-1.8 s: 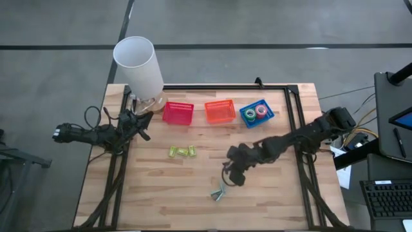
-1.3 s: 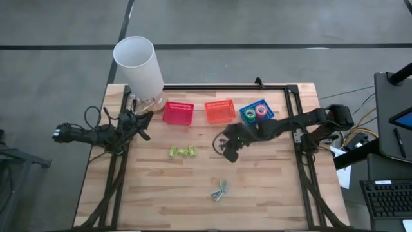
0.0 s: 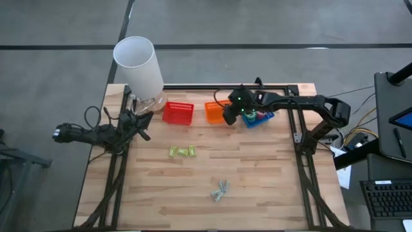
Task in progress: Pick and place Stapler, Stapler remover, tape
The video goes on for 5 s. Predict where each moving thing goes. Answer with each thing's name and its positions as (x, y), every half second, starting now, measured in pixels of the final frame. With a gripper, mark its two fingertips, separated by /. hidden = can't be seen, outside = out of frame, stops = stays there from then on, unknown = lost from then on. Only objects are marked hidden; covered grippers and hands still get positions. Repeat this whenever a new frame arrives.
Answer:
silver bolt: (222, 187) (222, 187) (222, 187) (222, 187) (222, 187) (222, 187) (222, 187) (222, 187) (222, 187) (223, 187) (220, 160)
robot's right gripper: (227, 111)/(227, 111) (226, 114)/(226, 114) (225, 114)/(226, 113) (220, 119)/(222, 116) (220, 156)/(221, 153) (226, 179)/(227, 176) (228, 187)/(230, 183) (226, 187)/(228, 184) (225, 183)/(227, 181) (226, 181)/(226, 181) (220, 166)/(220, 166)

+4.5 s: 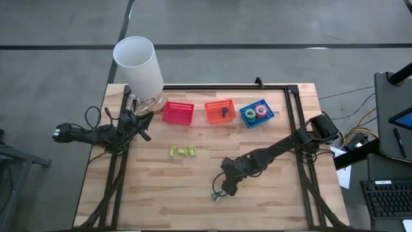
silver bolt: (223, 187) (220, 160) (217, 133) (215, 111) (214, 111) (214, 113) stops
robot's right gripper: (226, 181)/(226, 181) (220, 166)/(220, 166) (217, 130)/(217, 130) (221, 105)/(221, 105) (219, 107)/(219, 107) (219, 109)/(219, 109) (218, 111)/(218, 111) (218, 113)/(218, 112) (214, 118)/(216, 114) (210, 163)/(211, 158) (211, 188)/(210, 184)

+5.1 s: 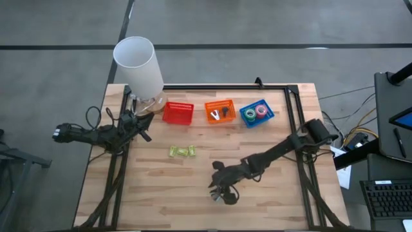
silver bolt: (216, 193) hidden hidden hidden hidden hidden hidden (216, 146) (215, 134) (215, 122) (215, 113)
silver bolt: (219, 196) (219, 196) (219, 196) (220, 196) (221, 197) (220, 181) (219, 165) (218, 149) hidden hidden hidden
robot's right gripper: (210, 192)/(209, 188) (211, 196)/(210, 192) (213, 195)/(212, 193) (216, 195)/(216, 192) (218, 195)/(218, 193) (218, 194)/(218, 193) (215, 189)/(215, 189) (214, 142)/(214, 142) (220, 107)/(220, 107) (219, 110)/(219, 110) (216, 116)/(218, 114)

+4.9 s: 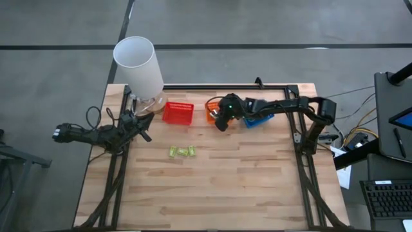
robot's left gripper: (152, 114)/(153, 114) (152, 114)/(153, 114) (152, 114)/(153, 114) (152, 114)/(153, 114) (152, 114)/(153, 114) (152, 114)/(153, 114) (152, 114)/(153, 114) (152, 114)/(153, 114) (148, 109)/(148, 109) (162, 127)/(162, 128) (173, 140)/(173, 141)
robot's right gripper: (217, 115)/(219, 112) (216, 124)/(216, 124) (240, 133)/(240, 133) (252, 132)/(252, 132) (256, 131)/(256, 131) stops

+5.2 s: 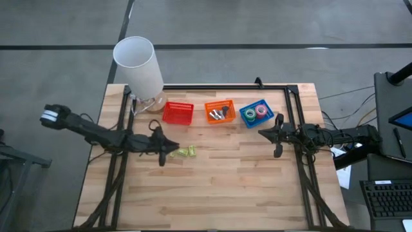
small green staple box: (182, 152) (183, 152) (184, 151) (184, 151) (184, 149) (183, 145) (179, 127) (176, 110) (176, 112) (176, 113) hidden
robot's left gripper: (179, 143)/(179, 146) (185, 148)/(186, 156) (184, 148)/(186, 156) (185, 148)/(187, 155) (185, 147)/(186, 151) (183, 133)/(185, 137) (176, 110)/(180, 113) (175, 109)/(178, 111) (174, 109)/(179, 111) (178, 112)/(183, 114) (185, 130)/(189, 133)

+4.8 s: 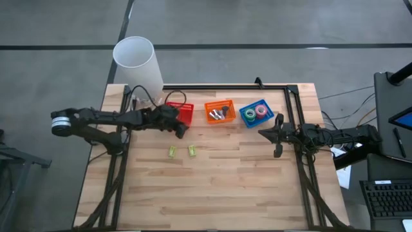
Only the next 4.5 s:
robot's left gripper: (185, 123)/(189, 125) (177, 144)/(181, 147) (172, 147)/(177, 150) (175, 150)/(179, 153) (175, 149)/(180, 153) (179, 148)/(183, 152) (177, 149)/(183, 153) (178, 151)/(184, 156) (179, 149)/(182, 153) (181, 144)/(185, 147)

